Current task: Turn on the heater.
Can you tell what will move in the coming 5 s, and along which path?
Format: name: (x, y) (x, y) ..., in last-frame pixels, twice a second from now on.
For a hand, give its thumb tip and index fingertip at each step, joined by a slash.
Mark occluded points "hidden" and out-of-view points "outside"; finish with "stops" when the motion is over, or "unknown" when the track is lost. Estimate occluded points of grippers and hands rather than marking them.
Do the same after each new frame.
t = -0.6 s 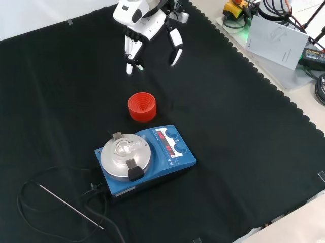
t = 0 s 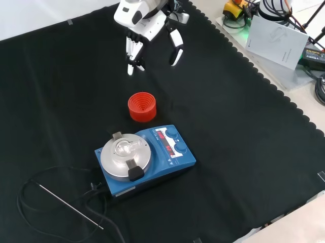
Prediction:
white five-fingered robot hand: (172, 65)/(130, 74) (173, 63)/(141, 78) (176, 62)/(152, 81) (185, 65)/(164, 86) (193, 66)/(172, 89) (196, 67)/(174, 89) (190, 58)/(165, 77) (196, 56)/(169, 74) (218, 78)/(198, 102) (207, 75)/(186, 96) (190, 68)/(164, 84)

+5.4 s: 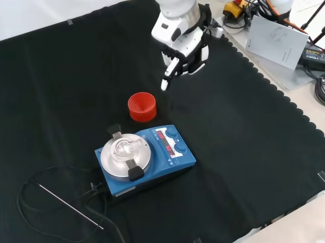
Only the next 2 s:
white five-fingered robot hand: (190, 74)/(164, 90) (191, 81)/(165, 99) (196, 88)/(169, 108) (200, 91)/(174, 112) (206, 94)/(182, 116)

